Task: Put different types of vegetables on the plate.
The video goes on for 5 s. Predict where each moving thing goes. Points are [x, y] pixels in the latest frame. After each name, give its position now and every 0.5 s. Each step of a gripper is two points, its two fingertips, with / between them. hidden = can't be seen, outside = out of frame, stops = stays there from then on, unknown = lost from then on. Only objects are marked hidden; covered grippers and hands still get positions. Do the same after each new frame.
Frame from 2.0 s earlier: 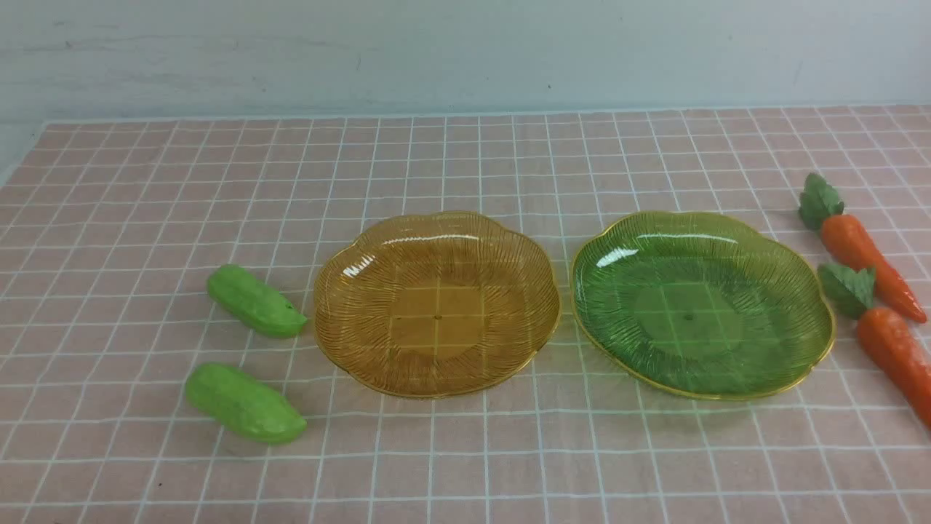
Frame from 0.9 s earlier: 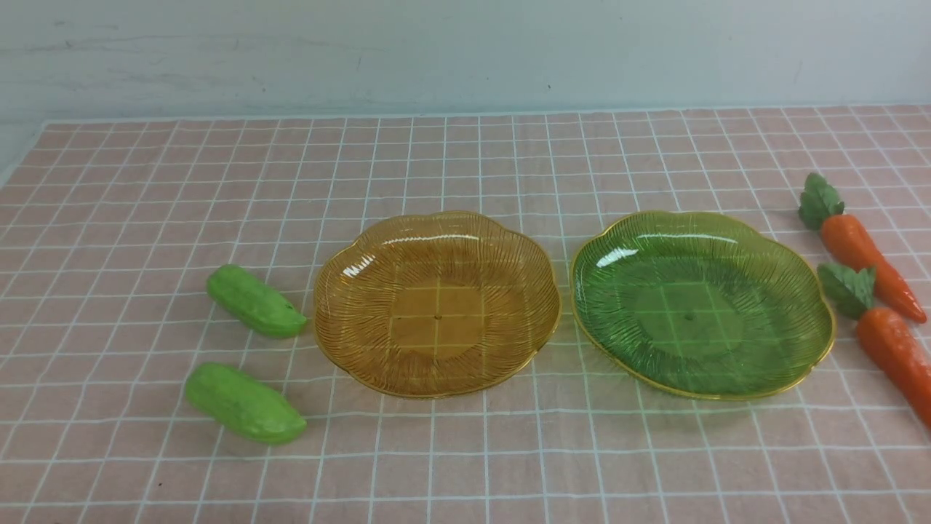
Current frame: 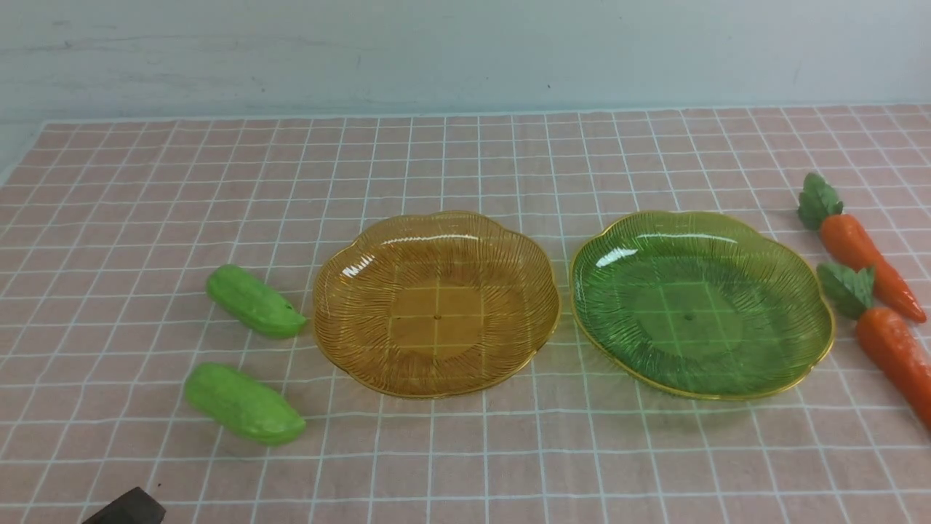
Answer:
orange carrot with leaves: [889, 344] [889, 344] [893, 341] [897, 339] [925, 268] [730, 268] [684, 304] stops
orange carrot with leaves: [857, 247] [857, 247] [858, 247] [859, 246] [860, 246] [860, 246] [860, 246] [838, 239] [774, 218] [703, 282] [705, 286]
robot's left gripper: [111, 504]/[111, 504] outside/[180, 523] [174, 507]/[205, 497] [174, 508]/[205, 497] [174, 508]/[206, 497] [174, 508]/[206, 497] [175, 505]/[206, 494] [174, 499]/[205, 488] [174, 499]/[205, 488] [171, 479]/[202, 468] [169, 410]/[203, 391]
robot's right gripper: outside outside [900, 349]/outside [899, 392]/outside [904, 275]/outside [715, 302]/[756, 300] [807, 226]/[881, 223] [857, 292]/[893, 291] [811, 228]/[836, 231] [703, 265]/[754, 261] [763, 203]/[840, 204]

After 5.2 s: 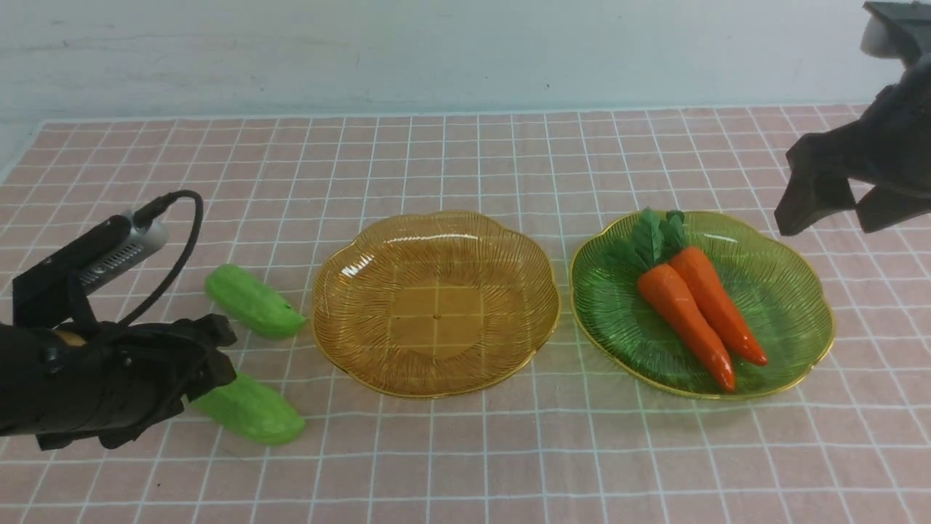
green cucumber: [244, 403] [239, 412] [272, 363] [338, 279] [352, 300] [365, 322] stops
green cucumber: [255, 301] [255, 301] [255, 301] [254, 302] [252, 303] [250, 304] [333, 302] [416, 300] [428, 300] stops
robot's left gripper: [176, 381]/[215, 352] [189, 404]/[241, 355] [257, 274]/[288, 256] [305, 235]/[363, 204] [218, 292]/[261, 258] [235, 282]/[258, 267] [411, 249]/[449, 241] [414, 227]/[459, 217] [415, 226]/[460, 215] [433, 170]/[434, 170] [427, 130]/[427, 130]
robot's right gripper: [782, 227]/[855, 226] [783, 232]/[854, 230] [776, 231]/[847, 231] [773, 230]/[843, 231] [773, 231]/[843, 230] [773, 231]/[843, 230] [818, 200]/[836, 200] outside outside outside outside

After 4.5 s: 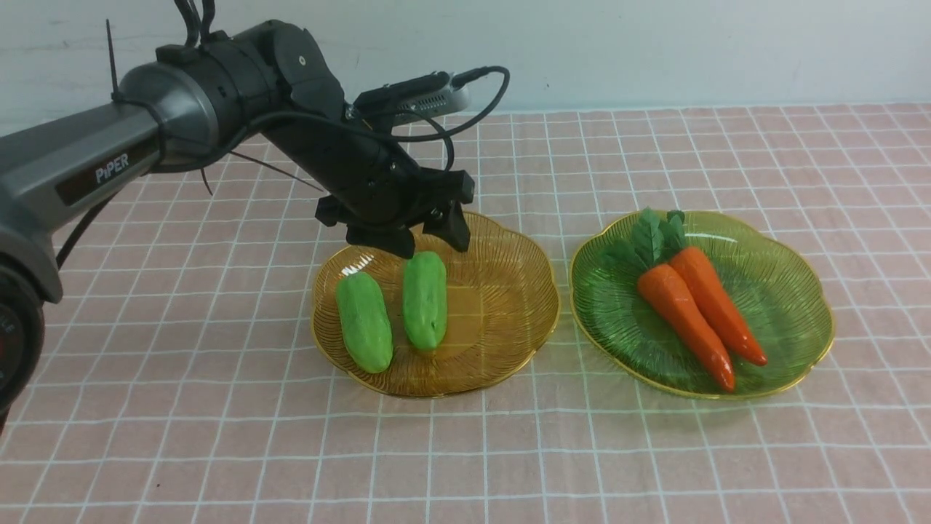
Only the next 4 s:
robot's left gripper: [433, 165]/[434, 165] [425, 128]/[425, 128] outside [25, 190]/[25, 190] [191, 396]/[191, 396] [167, 448]/[167, 448] outside outside outside

